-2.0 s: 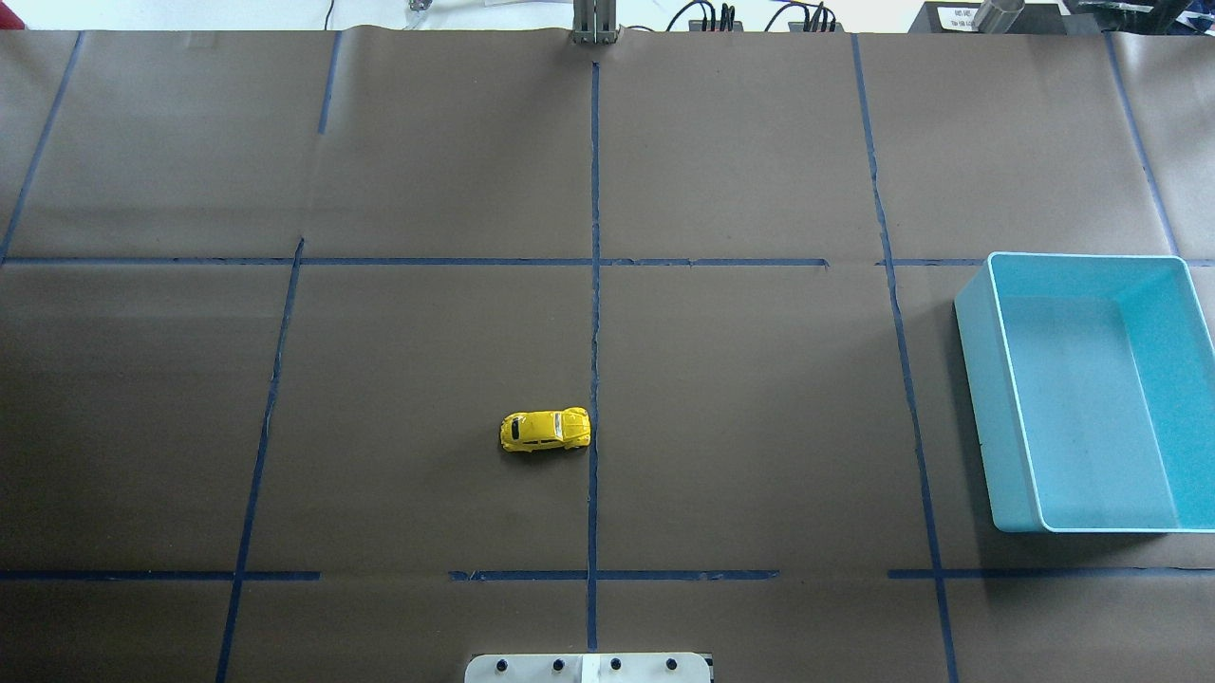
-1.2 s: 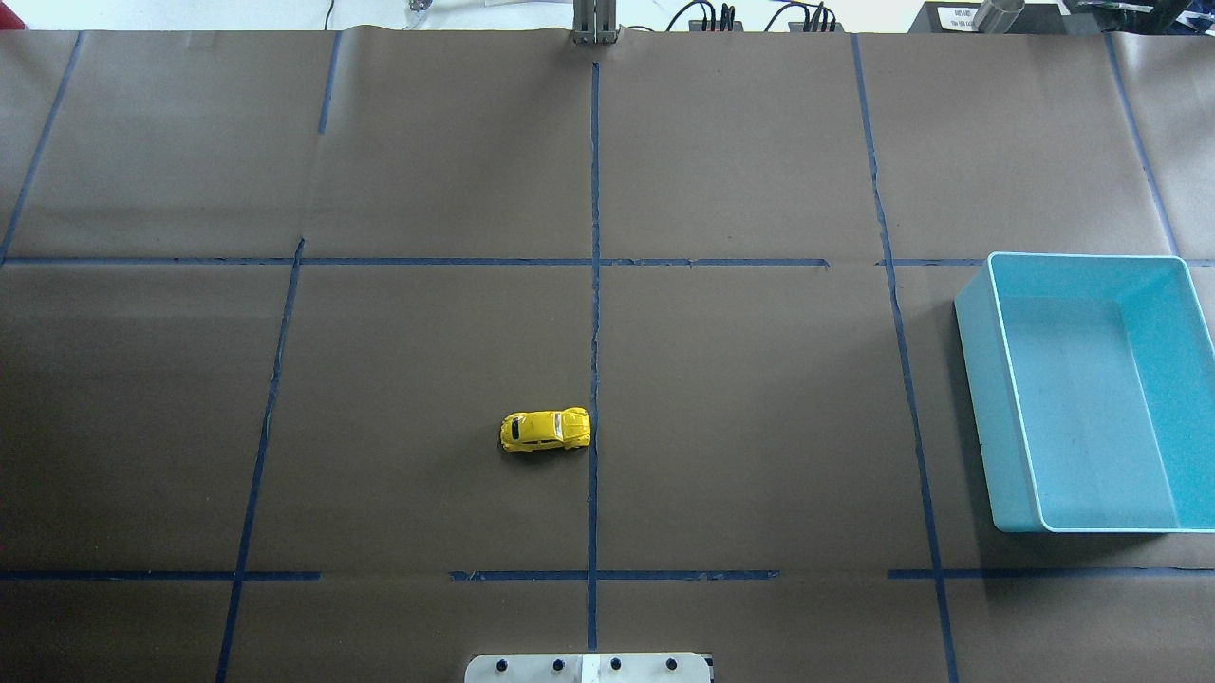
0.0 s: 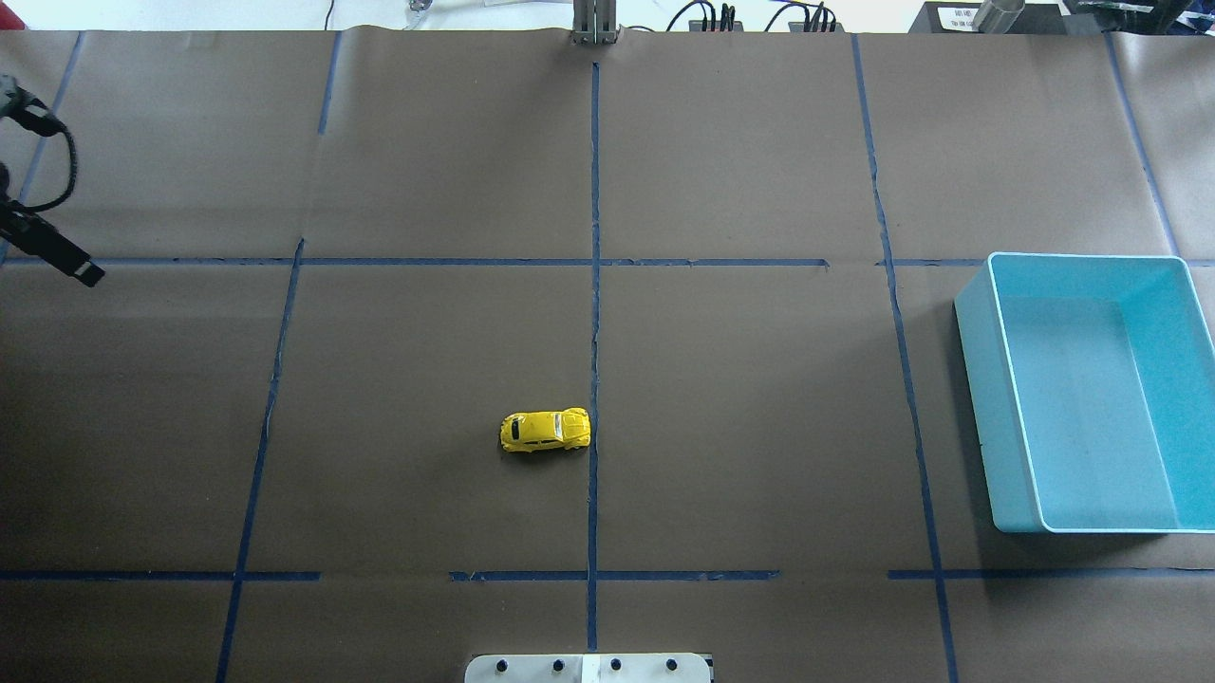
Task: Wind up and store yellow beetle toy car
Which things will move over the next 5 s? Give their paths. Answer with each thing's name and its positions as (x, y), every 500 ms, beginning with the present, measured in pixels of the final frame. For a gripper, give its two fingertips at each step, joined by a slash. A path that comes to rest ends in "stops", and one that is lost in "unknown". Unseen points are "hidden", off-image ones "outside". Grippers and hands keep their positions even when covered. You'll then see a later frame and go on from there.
yellow beetle toy car: (545, 431) (545, 431) (545, 431) hidden (545, 431) (545, 431) hidden hidden hidden (587, 376) (592, 345)
robot's left gripper: (40, 242)/(91, 276) (253, 249)/(289, 301) (464, 309)/(487, 374) (612, 330)/(637, 400) (625, 359)/(636, 435) (588, 367)/(591, 441) (560, 377)/(562, 447) (558, 382)/(561, 446) (563, 402)/(565, 442) (589, 371)/(586, 407) (607, 327)/(604, 361)

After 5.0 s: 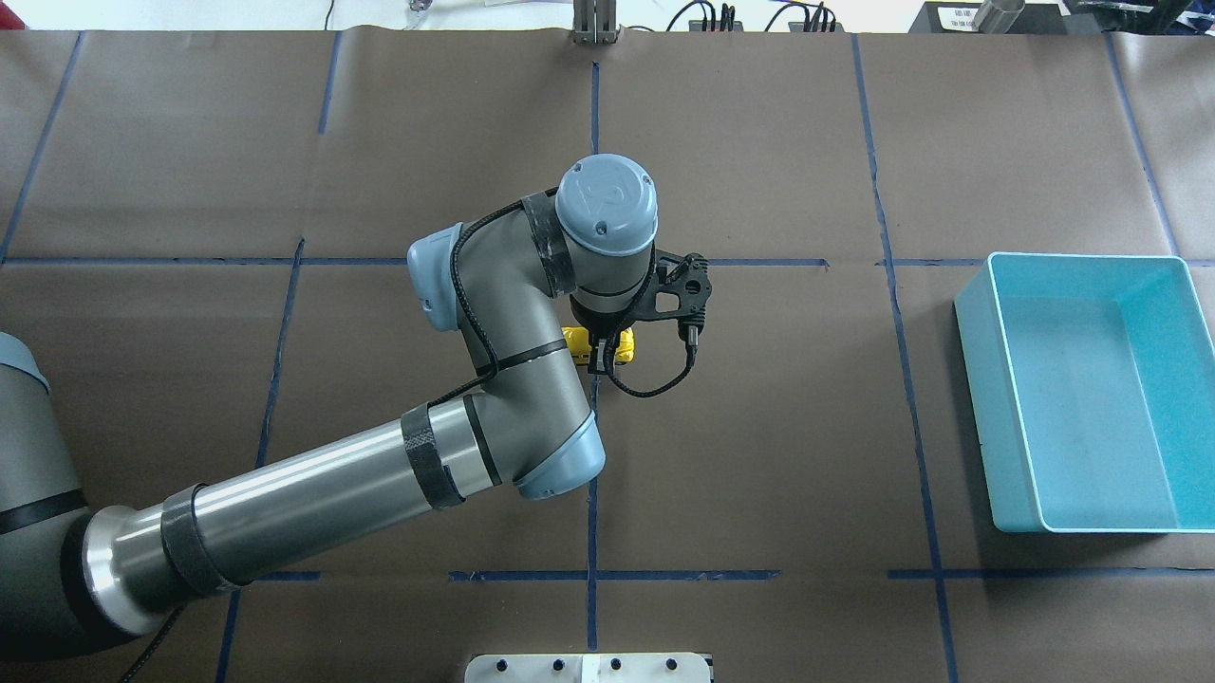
yellow beetle toy car: (592, 345) (600, 347) (607, 351) (607, 353) (605, 354) (602, 354) (600, 355) (600, 363) (595, 366) (587, 364) (570, 364)
robot's left gripper: (607, 327)/(604, 361) (613, 327)/(610, 361) (623, 332)/(619, 365) (624, 335)/(620, 368) (620, 336)/(616, 369) (617, 335)/(614, 367) (619, 344)/(615, 375) (618, 350)/(614, 381) (614, 350)/(610, 381) (605, 349)/(600, 380) (585, 349)/(580, 378)

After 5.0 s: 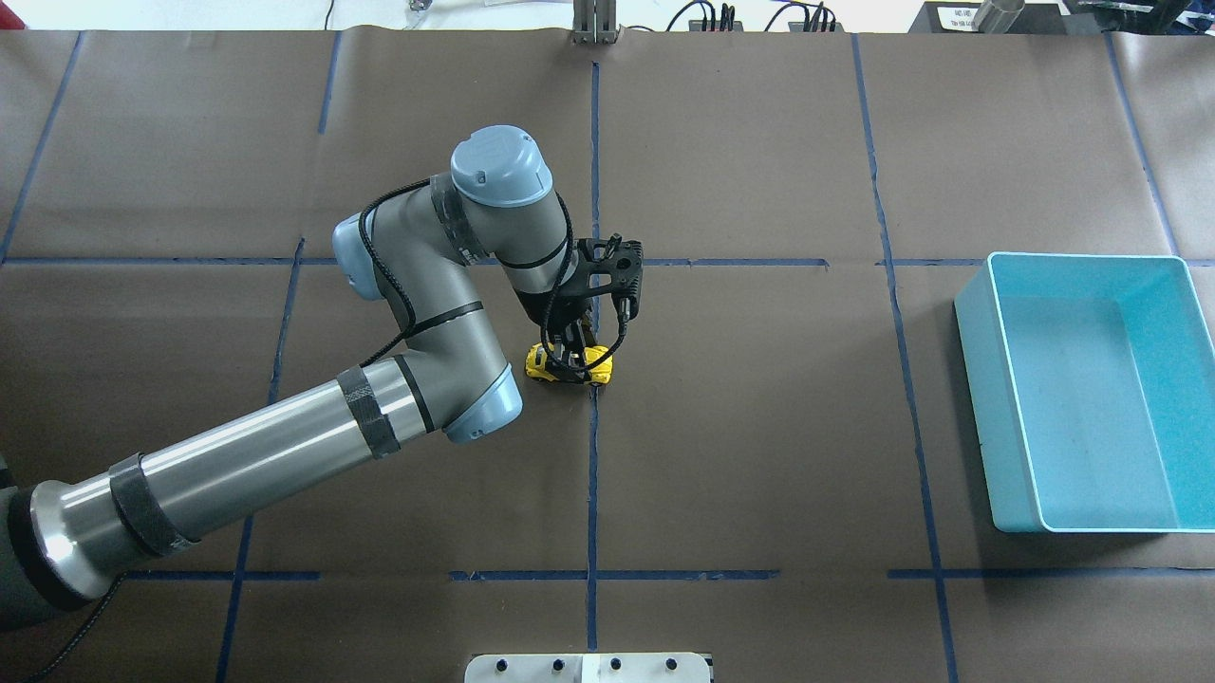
yellow beetle toy car: (570, 364) (541, 362) (534, 362) (528, 362) (667, 385) (834, 409) (930, 421) stops
robot's left gripper: (585, 349)/(580, 378) (561, 349)/(555, 378) (538, 349)/(532, 378) (534, 343)/(523, 393) (531, 335)/(518, 393) (512, 311)/(502, 369) (446, 267)/(445, 323) (366, 236)/(373, 289) (268, 190)/(283, 242) (64, 161)/(107, 203) outside

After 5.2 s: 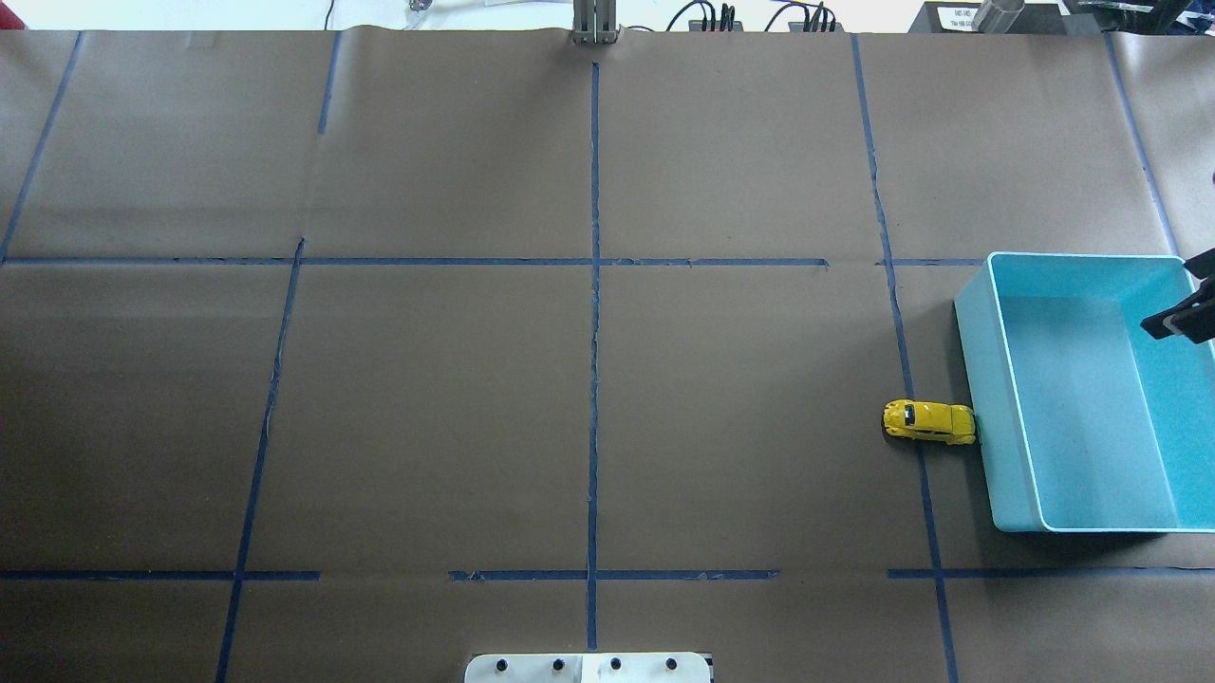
yellow beetle toy car: (930, 421) (930, 421) (930, 421) (930, 421) (930, 421) (930, 421) (928, 420) (978, 397) (1056, 362) (1078, 373) (1101, 383)
robot's right gripper: (1166, 320)/(1208, 266) (1060, 377)/(1087, 312) (977, 406)/(993, 335) (937, 424)/(946, 353) (933, 441)/(935, 372) (930, 448)/(931, 381) (924, 432)/(925, 399) (944, 414)/(946, 378) (1046, 380)/(1040, 342) (1114, 395)/(1101, 359) (1103, 397)/(1093, 363)

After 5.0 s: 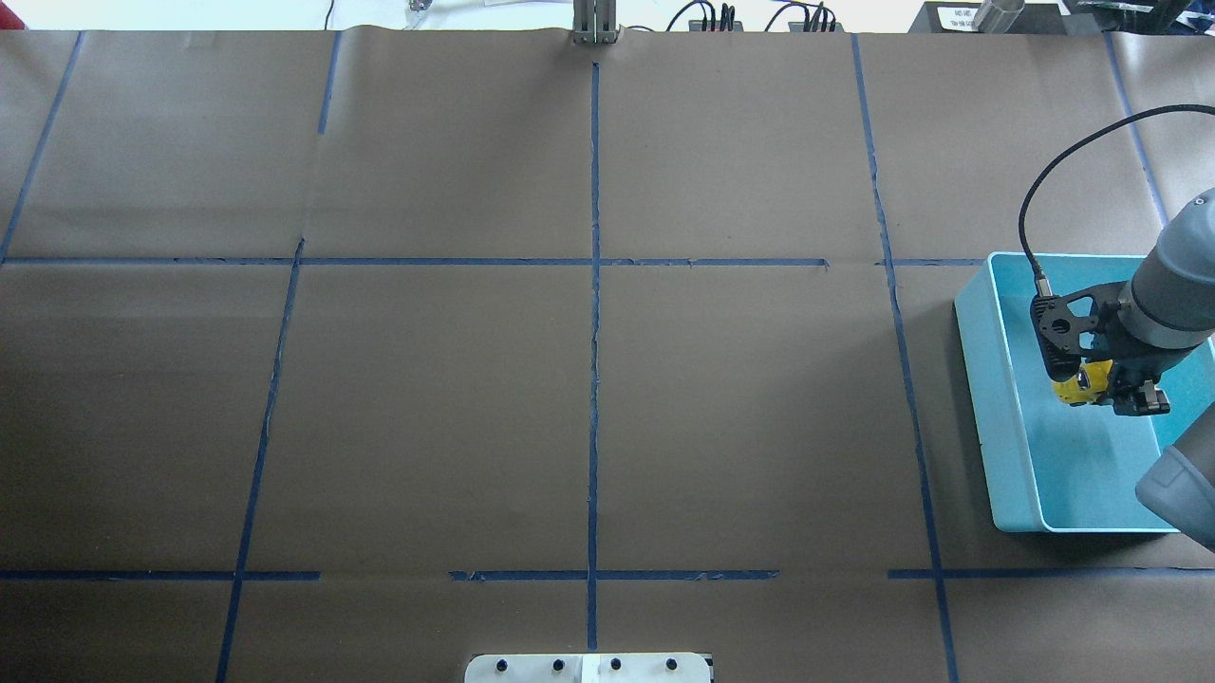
yellow beetle toy car: (1101, 383) (1092, 392) (1080, 395) (1072, 395) (1064, 395) stops
robot's right gripper: (1103, 397)/(1093, 363) (1096, 401)/(1087, 369) (1082, 403)/(1074, 371) (1074, 405)/(1066, 373) (1070, 411)/(1054, 350) (1111, 410)/(1093, 337) outside outside outside outside outside

